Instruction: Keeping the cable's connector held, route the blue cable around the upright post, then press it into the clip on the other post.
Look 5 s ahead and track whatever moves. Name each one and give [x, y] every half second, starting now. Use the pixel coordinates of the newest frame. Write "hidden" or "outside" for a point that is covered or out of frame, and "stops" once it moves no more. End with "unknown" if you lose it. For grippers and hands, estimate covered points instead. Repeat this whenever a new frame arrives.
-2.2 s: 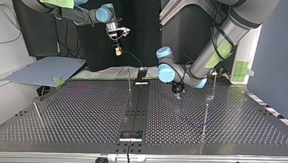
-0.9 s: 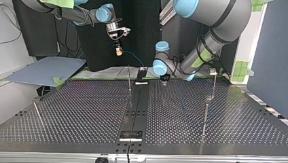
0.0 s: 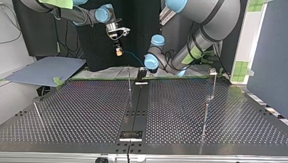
robot's left gripper: [152, 73] [148, 69] [142, 65] [140, 64] [139, 65] [139, 65] [138, 67] [136, 68] [137, 68] [137, 70] [137, 72]
robot's right gripper: [120, 52] [121, 52] [120, 52] [120, 52] [120, 52] [120, 53] [117, 55] [113, 58] [111, 61] [108, 64] [105, 66]

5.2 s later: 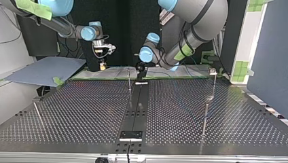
blue cable: [173, 81] [172, 81] [171, 81] [171, 80] [171, 80] [170, 80] [170, 79] [167, 77] [164, 75] [158, 72] [153, 69]
robot's left gripper: [137, 72] [136, 72] [136, 71] [132, 74] [133, 75] [136, 75] [137, 74] [135, 75] [136, 76] [138, 78] [141, 82]
robot's right gripper: [103, 67] [102, 68] [103, 68] [102, 70] [102, 70] [103, 71] [101, 72] [101, 73] [97, 75] [94, 77] [93, 79]

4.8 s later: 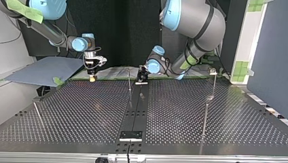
blue cable: [155, 70] [151, 67] [149, 66] [148, 65] [147, 63] [146, 62] stops
robot's left gripper: [140, 81] [142, 82] [143, 79] [142, 75] [137, 74] [134, 65] [131, 65] [131, 65] [135, 64] [134, 63] [140, 64]

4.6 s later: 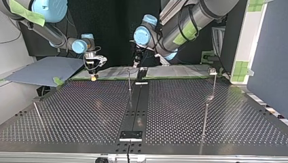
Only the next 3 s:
robot's left gripper: [135, 64] [141, 64] [147, 59] [153, 51] stops

